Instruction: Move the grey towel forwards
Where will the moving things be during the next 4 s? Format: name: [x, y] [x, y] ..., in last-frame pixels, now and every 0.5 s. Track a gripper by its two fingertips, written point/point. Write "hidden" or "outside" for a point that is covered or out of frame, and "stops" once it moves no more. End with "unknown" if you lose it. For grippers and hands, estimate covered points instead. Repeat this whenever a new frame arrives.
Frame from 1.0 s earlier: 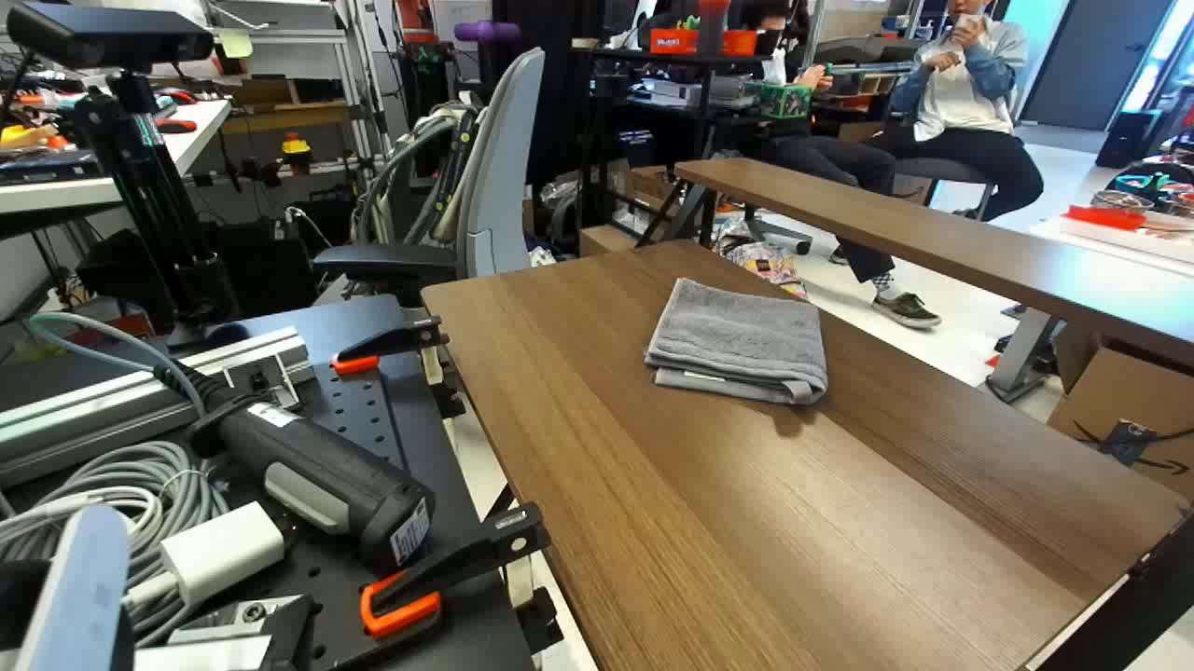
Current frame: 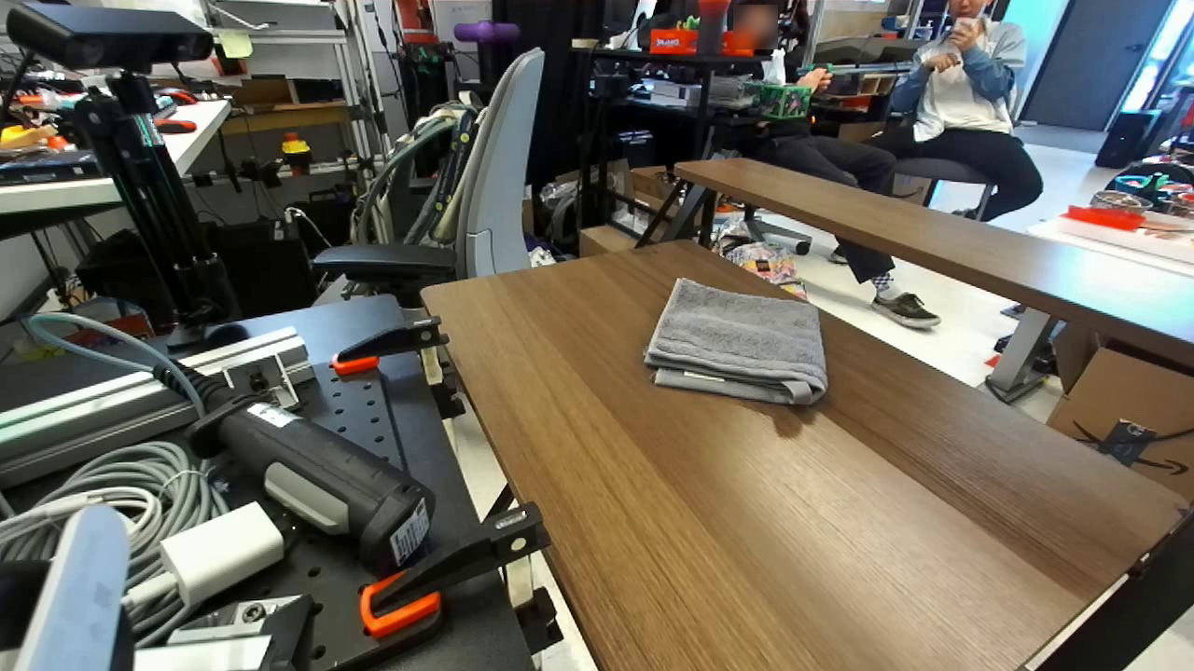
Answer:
folded grey towel: [739, 341] [739, 341] [739, 341] [739, 341] [734, 343] [725, 347] [681, 385] [637, 422] [599, 455]
black robot gripper: outside [628, 129]/[620, 114] [694, 250]/[683, 226] [722, 318]/[707, 284] [718, 359]/[701, 318] [696, 387]/[680, 340] [649, 431]/[636, 379] [602, 476]/[592, 419] [562, 514]/[554, 453]

